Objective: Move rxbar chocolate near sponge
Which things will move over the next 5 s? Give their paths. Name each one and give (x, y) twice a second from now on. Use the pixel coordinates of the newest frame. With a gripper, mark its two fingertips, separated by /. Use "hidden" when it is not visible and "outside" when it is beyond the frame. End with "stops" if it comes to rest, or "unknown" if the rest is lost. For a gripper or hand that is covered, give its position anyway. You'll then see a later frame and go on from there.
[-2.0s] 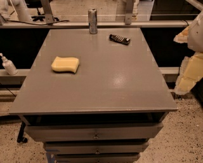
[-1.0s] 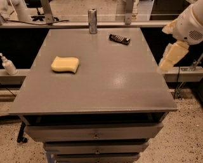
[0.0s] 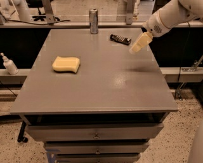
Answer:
black rxbar chocolate bar: (120, 39) (120, 39) (120, 39) (119, 40) (118, 40) (120, 42) (121, 46) (119, 54) stops
robot gripper with yellow fingers: (131, 52)/(143, 25) (123, 47)/(136, 25) (117, 45)/(132, 26) (116, 44)/(128, 31) (120, 42)/(121, 39) (123, 44)/(123, 41) (125, 47)/(125, 44) (124, 46)/(123, 44) (120, 52)/(118, 49) (115, 60)/(114, 55) (112, 67)/(113, 56)

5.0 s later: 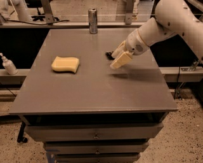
robot gripper with yellow fingers: (112, 67)/(113, 56) (119, 66)/(124, 41) (121, 65)/(128, 39) (121, 62)/(129, 43) (121, 60)/(129, 47) (121, 59)/(126, 50) (121, 59)/(125, 52) stops

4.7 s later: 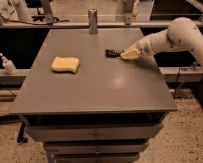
black rxbar chocolate bar: (118, 54) (118, 54) (118, 53) (117, 53) (117, 53) (117, 53) (117, 53) (117, 53) (116, 54) (115, 55) (114, 56)
robot gripper with yellow fingers: (122, 57)/(125, 52) (122, 57)/(125, 52) (121, 58)/(129, 48) (121, 61)/(135, 43) (122, 61)/(137, 41) (123, 59)/(136, 40) (121, 60)/(134, 43) (120, 58)/(128, 46) (121, 54)/(123, 49) (120, 54)/(121, 50) (120, 54)/(119, 52)

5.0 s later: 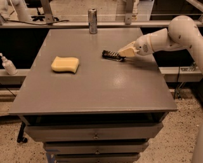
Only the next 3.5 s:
black rxbar chocolate bar: (114, 56) (101, 59) (89, 62) (85, 63) stops
yellow sponge: (65, 65) (64, 65) (62, 65) (59, 65) stops
robot gripper with yellow fingers: (120, 54)/(119, 52) (107, 57)/(106, 54) (95, 59)/(94, 56) (91, 59)/(90, 56) (90, 59)/(89, 56) (88, 61)/(90, 54) (90, 63)/(97, 48) (92, 64)/(103, 43)

